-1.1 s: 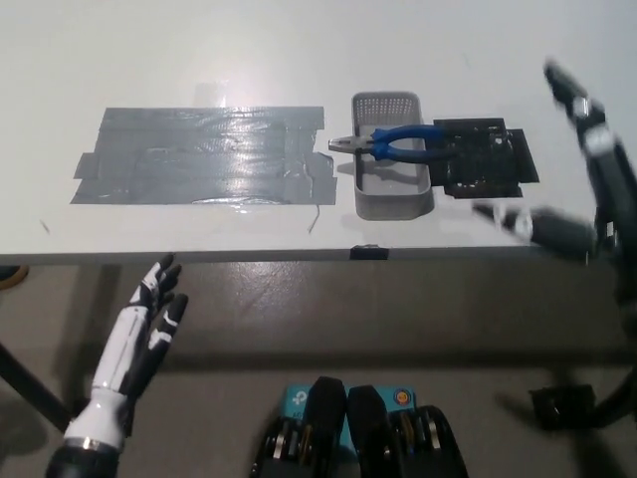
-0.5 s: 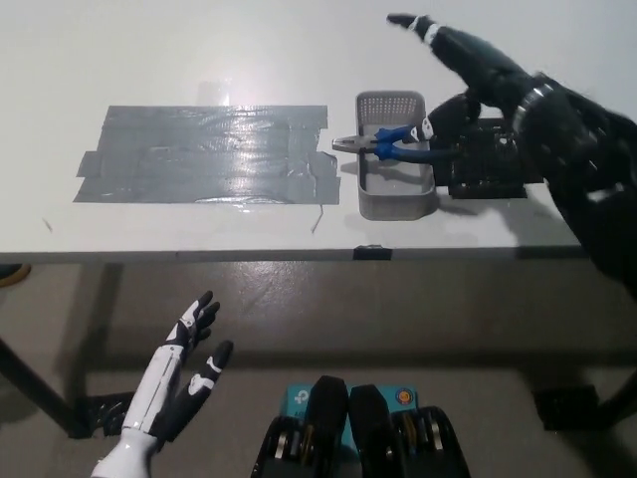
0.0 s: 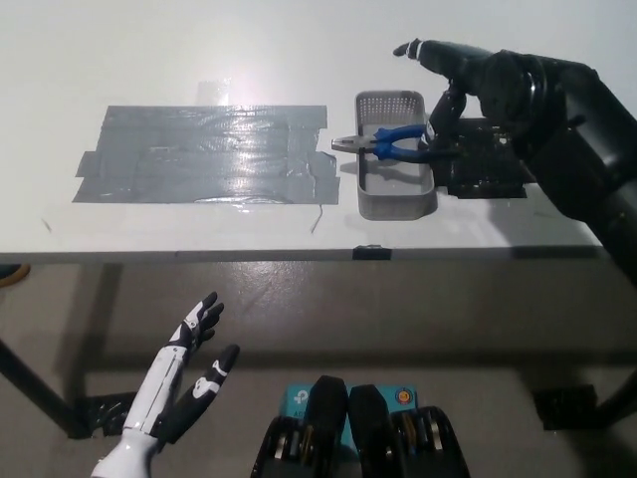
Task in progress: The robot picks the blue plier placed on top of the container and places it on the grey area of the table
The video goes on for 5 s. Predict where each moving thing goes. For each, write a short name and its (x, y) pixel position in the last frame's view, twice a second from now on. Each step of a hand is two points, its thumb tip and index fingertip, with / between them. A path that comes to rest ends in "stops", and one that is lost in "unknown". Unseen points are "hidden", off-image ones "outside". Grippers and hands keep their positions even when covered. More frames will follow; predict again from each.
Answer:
blue-handled pliers: (395, 145) (395, 145) (395, 145) (395, 145) (395, 145) (395, 145) (395, 145) (395, 145) (392, 142) (400, 128) (371, 23)
left robot hand: (236, 348)/(214, 294) (236, 346)/(217, 292) (240, 342)/(217, 287) (240, 340)/(219, 285) (242, 337)/(221, 281) (246, 336)/(226, 279) (250, 336)/(229, 278) (253, 335)/(232, 274) (255, 333)/(234, 271) (261, 322)/(241, 260) (265, 296)/(242, 230)
right robot hand: (422, 145)/(395, 53) (400, 157)/(376, 72) (393, 150)/(370, 71) (408, 175)/(386, 96) (404, 183)/(381, 107) (397, 188)/(374, 114) (398, 189)/(377, 115) (401, 187)/(382, 112) (384, 171)/(390, 127) (390, 157)/(394, 112) (363, 54)/(375, 5)

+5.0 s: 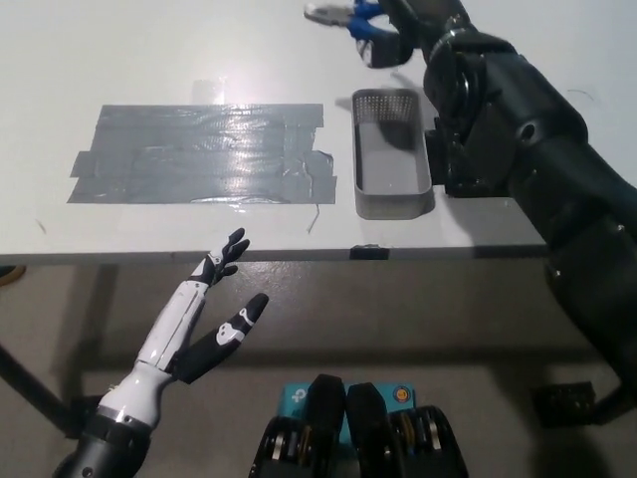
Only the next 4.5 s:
blue-handled pliers: (371, 23) (306, 40) (225, 83) (216, 124) (251, 170) stops
left robot hand: (265, 296)/(242, 230) (266, 299)/(244, 232) (272, 306)/(250, 238) (278, 311)/(256, 243) (283, 313)/(262, 243) (285, 315)/(265, 246) (278, 310)/(263, 244) (258, 307)/(259, 252) (250, 308)/(249, 258) (203, 311)/(202, 262)
right robot hand: (363, 54)/(375, 5) (300, 72)/(306, 21) (221, 115)/(223, 61) (203, 145)/(200, 81) (221, 163)/(204, 77) (243, 158)/(228, 62) outside (397, 186)/(422, 76) (412, 345)/(447, 229) (421, 399)/(473, 289)

